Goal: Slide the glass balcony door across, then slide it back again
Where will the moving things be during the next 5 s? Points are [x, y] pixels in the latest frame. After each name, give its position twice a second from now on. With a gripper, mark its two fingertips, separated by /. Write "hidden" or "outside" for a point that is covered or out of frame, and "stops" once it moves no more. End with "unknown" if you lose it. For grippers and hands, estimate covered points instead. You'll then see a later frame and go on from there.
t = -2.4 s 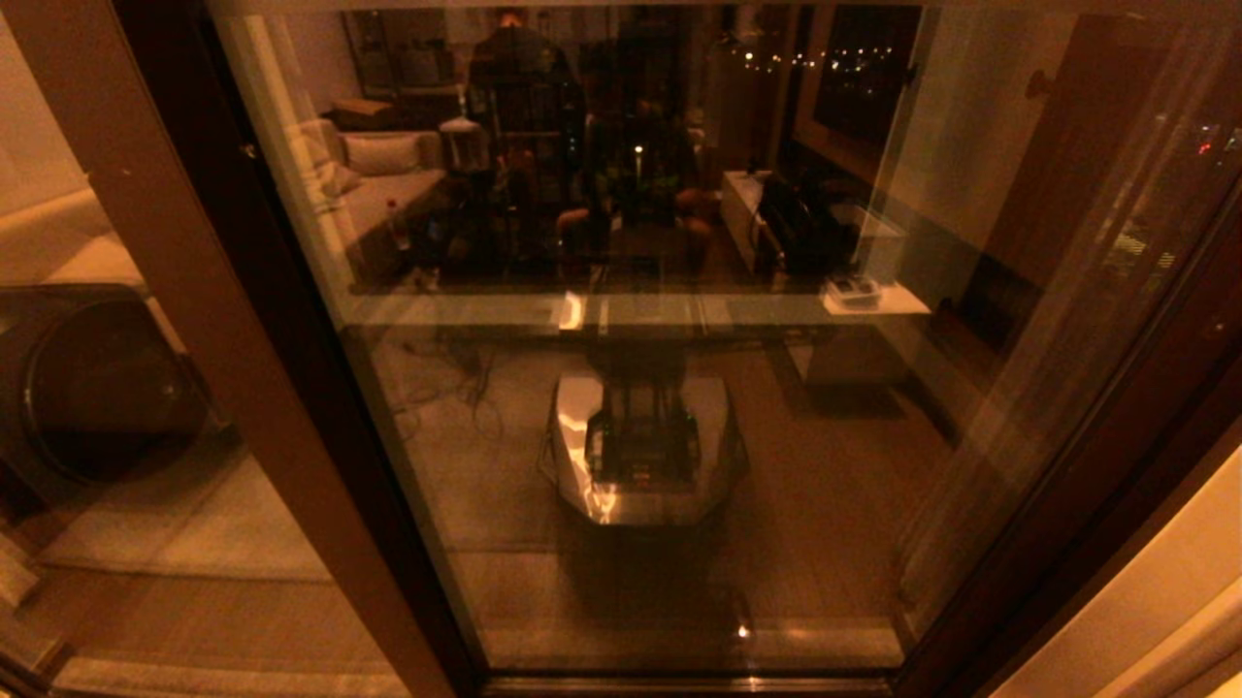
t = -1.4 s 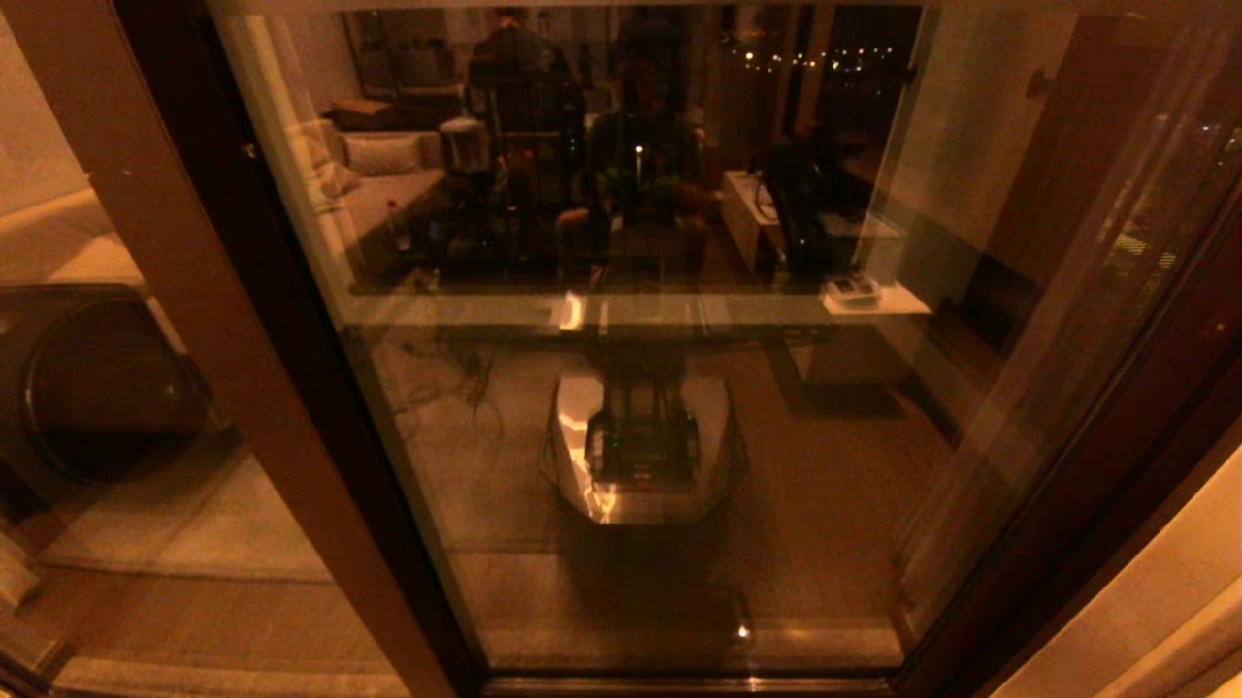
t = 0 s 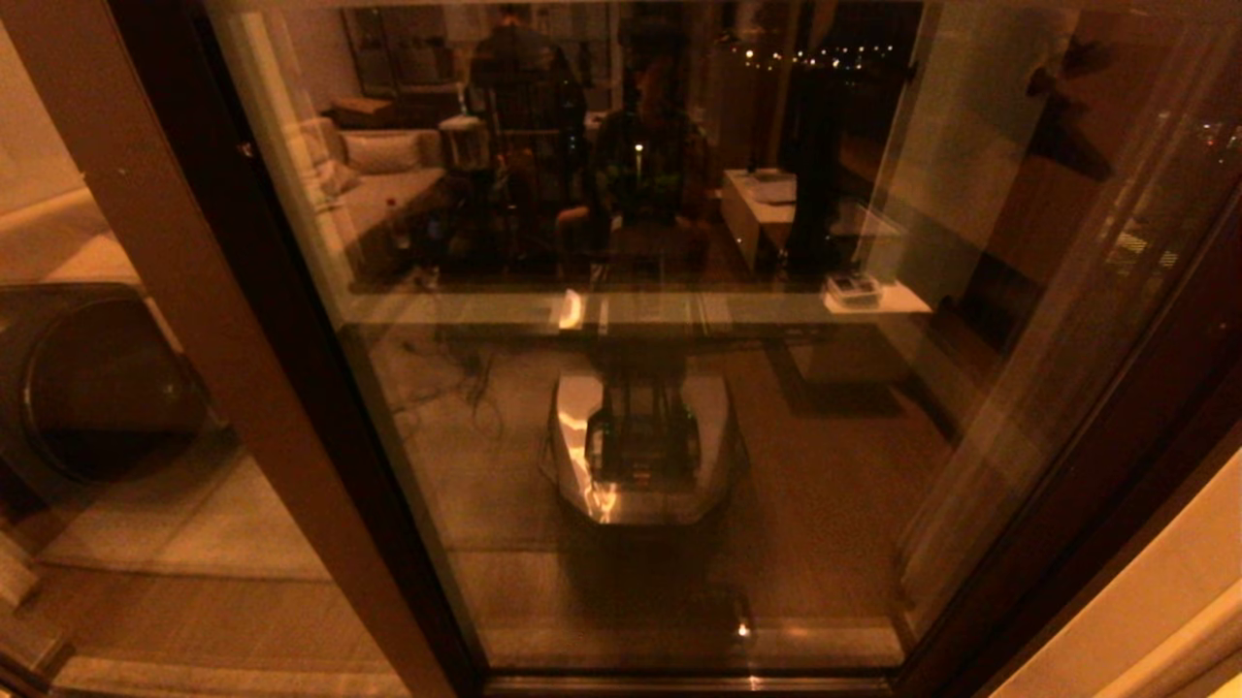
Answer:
robot's right gripper: outside outside outside outside outside outside outside outside [1228, 228]/[1231, 229] [1210, 230]/[1213, 230] [1198, 233]/[1201, 233]

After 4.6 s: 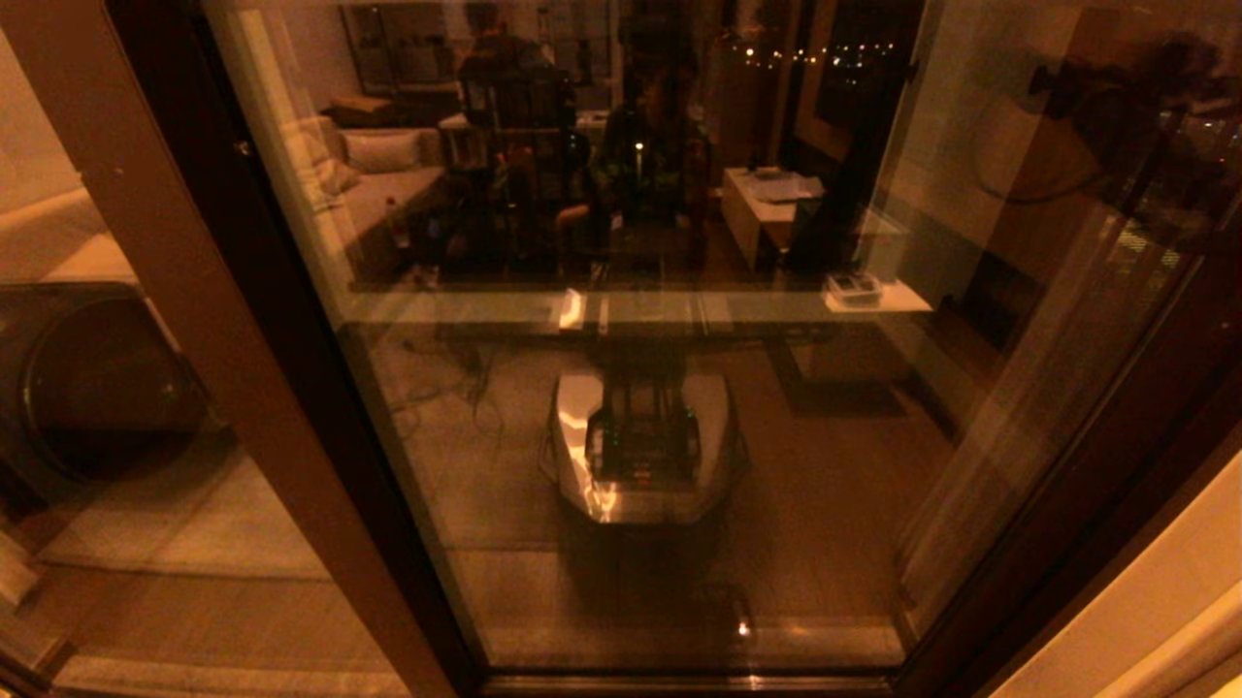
sliding glass door: [691, 330] [691, 330] [691, 330] [689, 330] [684, 330] [677, 330] [667, 330] [656, 330] [640, 330] [616, 330] [602, 330]
robot's right gripper: [1207, 231]/[1211, 231] [1192, 234]/[1196, 234] [1179, 232]/[1182, 232] [1168, 232]/[1171, 233] [1159, 234]/[1162, 234] [1149, 236]/[1152, 236] [1133, 242]/[1136, 242] [1114, 243]/[1116, 243] [1093, 248]/[1096, 248] [1086, 244]/[1088, 244] [1120, 220]/[1122, 220]

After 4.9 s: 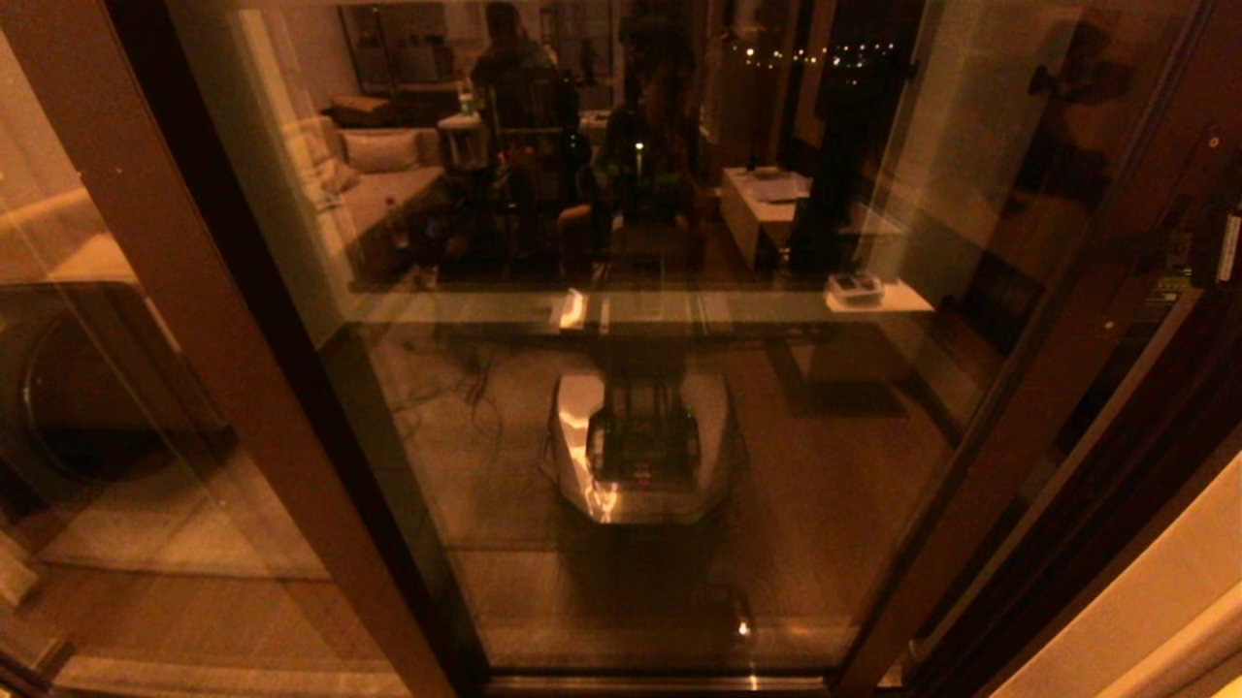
sliding glass door: [602, 330] [602, 330] [602, 330] [602, 330] [602, 330] [599, 330] [593, 330] [580, 330] [557, 330] [535, 330] [513, 330]
robot's right gripper: [1098, 232]/[1101, 232] [1215, 183]/[1219, 183] outside outside [1170, 180]/[1173, 181] [1115, 189]/[1119, 189] [1097, 192]/[1100, 192] [1074, 194]/[1077, 195] [1048, 195]/[1051, 195] [1017, 199]/[1020, 200] [986, 202]/[989, 203]

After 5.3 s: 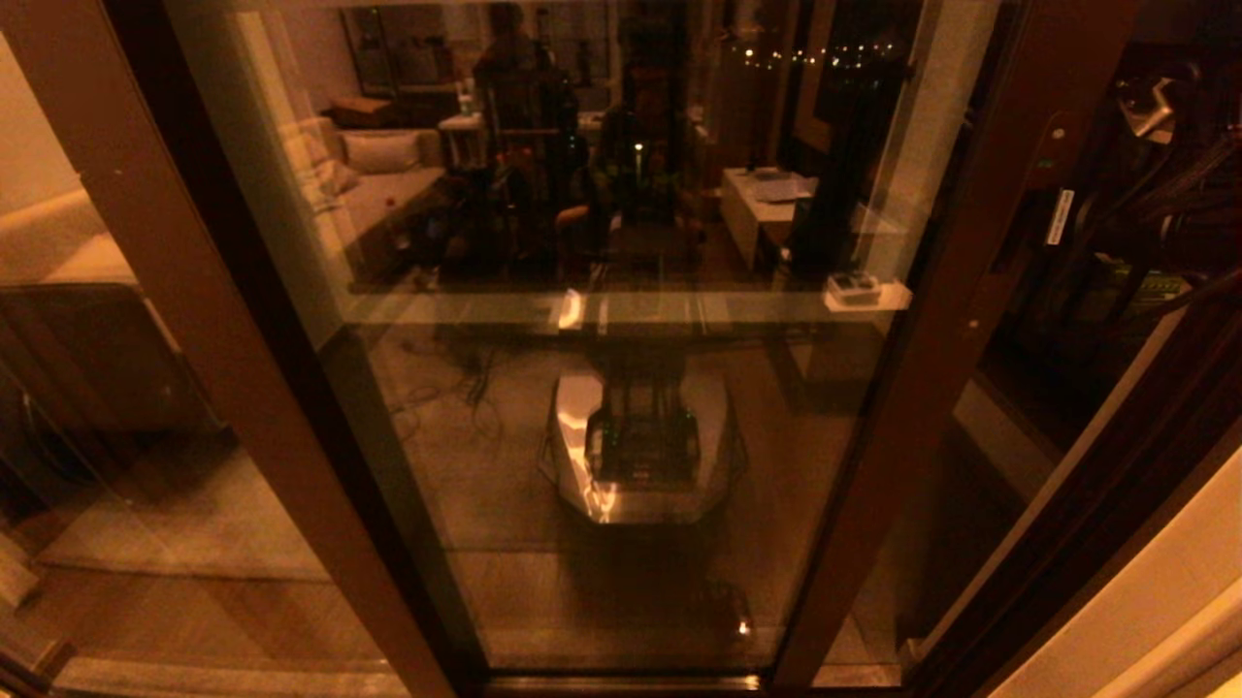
sliding glass door: [503, 330] [492, 330] [479, 330] [457, 330] [436, 330] [425, 330] [408, 330] [387, 330] [376, 330] [365, 330] [356, 330]
robot's right gripper: [973, 204]/[977, 204] [960, 208]/[963, 208] [924, 210]/[927, 210] [896, 215]/[899, 216] [879, 216]/[882, 216] [846, 217]/[849, 217] [822, 225]/[825, 225] [795, 236]/[798, 236] [773, 244]/[776, 244] [759, 249]/[762, 248] [748, 252]/[751, 252]

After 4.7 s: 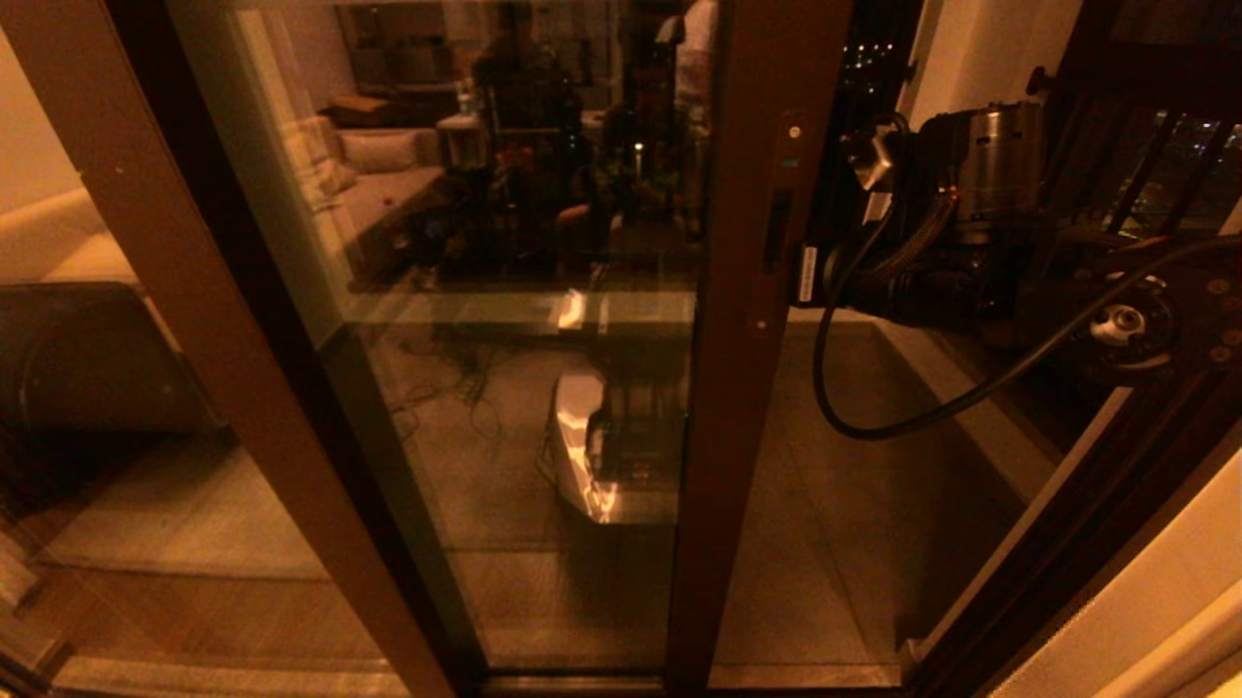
sliding glass door: [359, 330] [353, 330] [347, 330] [337, 330] [327, 330] stops
robot's right gripper: [756, 250]/[759, 250] [743, 252]/[746, 252] [722, 261]/[725, 261] [704, 266]/[708, 266] [719, 263]/[722, 263] [861, 241]/[864, 241] outside outside outside outside outside

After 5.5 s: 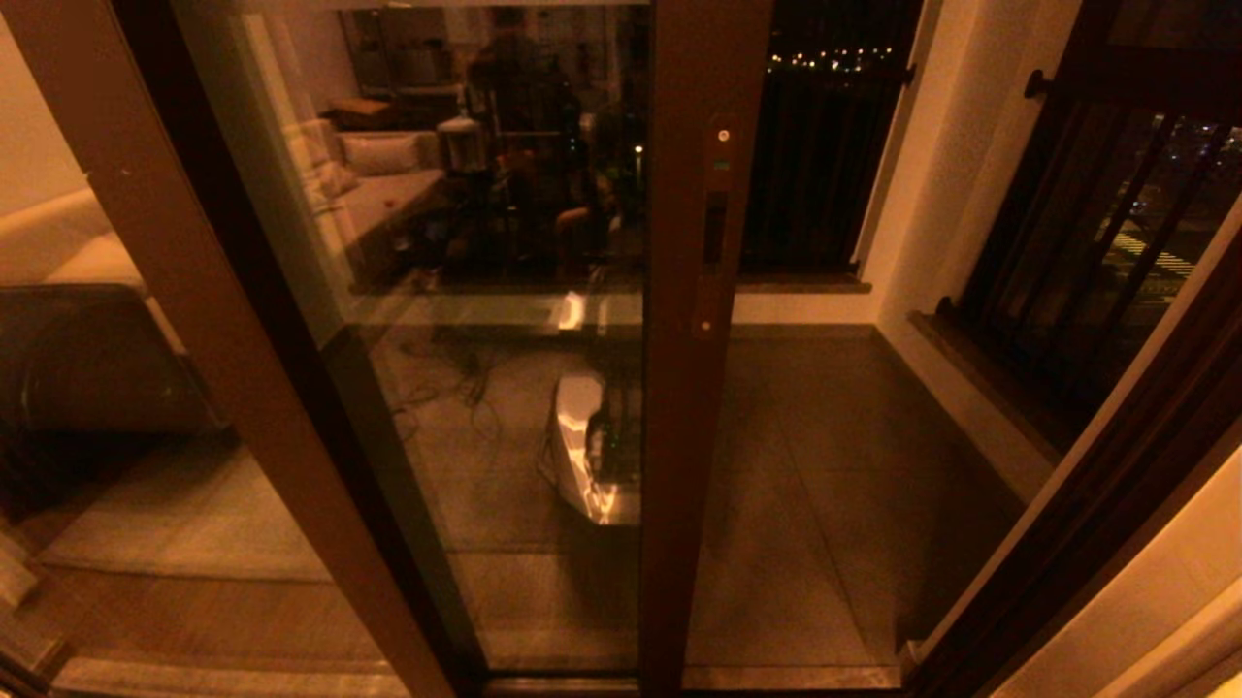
robot's left gripper: outside outside outside outside outside outside [64, 290]/[67, 291] [474, 201]/[478, 201] [641, 220]/[645, 220] [755, 239]/[759, 239] [817, 212]/[821, 212]

